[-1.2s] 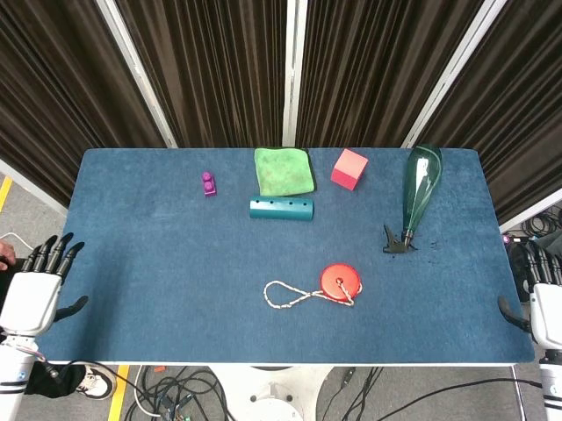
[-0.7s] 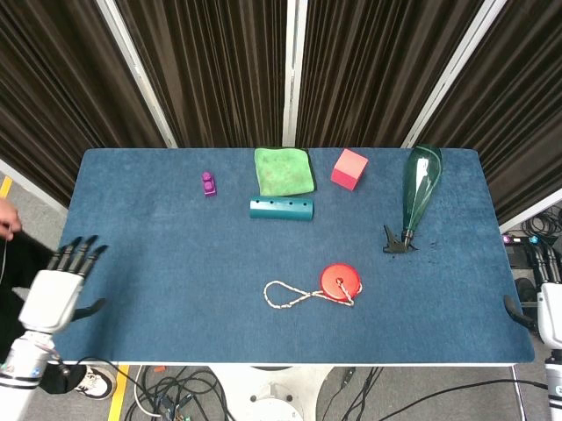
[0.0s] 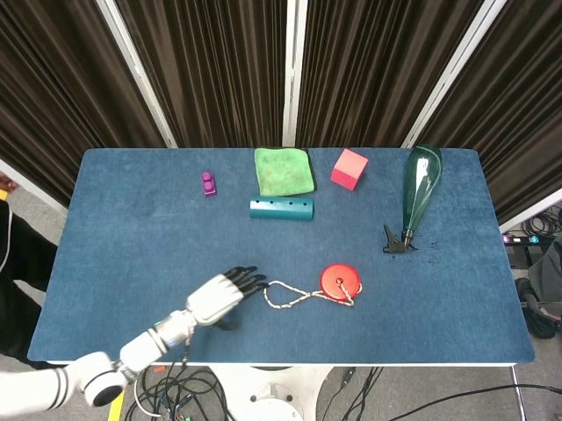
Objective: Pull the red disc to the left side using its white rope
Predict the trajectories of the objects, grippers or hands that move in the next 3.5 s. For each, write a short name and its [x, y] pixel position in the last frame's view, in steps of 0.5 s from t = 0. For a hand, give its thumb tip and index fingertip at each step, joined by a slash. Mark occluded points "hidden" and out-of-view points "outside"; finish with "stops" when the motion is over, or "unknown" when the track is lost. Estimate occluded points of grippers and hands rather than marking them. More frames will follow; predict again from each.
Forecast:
red disc: [340, 282] [340, 282] [339, 282] [334, 283] [327, 283] [291, 280] [206, 271] [154, 264]
white rope: [311, 295] [311, 295] [309, 295] [296, 300] [285, 301] [241, 280] [142, 251] [89, 246]
left robot hand: [235, 327]/[267, 285] [251, 332]/[284, 295] [243, 332]/[275, 296] [234, 331]/[267, 295] [232, 317]/[255, 291] [186, 281]/[194, 266] [84, 244]/[87, 231] [32, 242]/[33, 228]

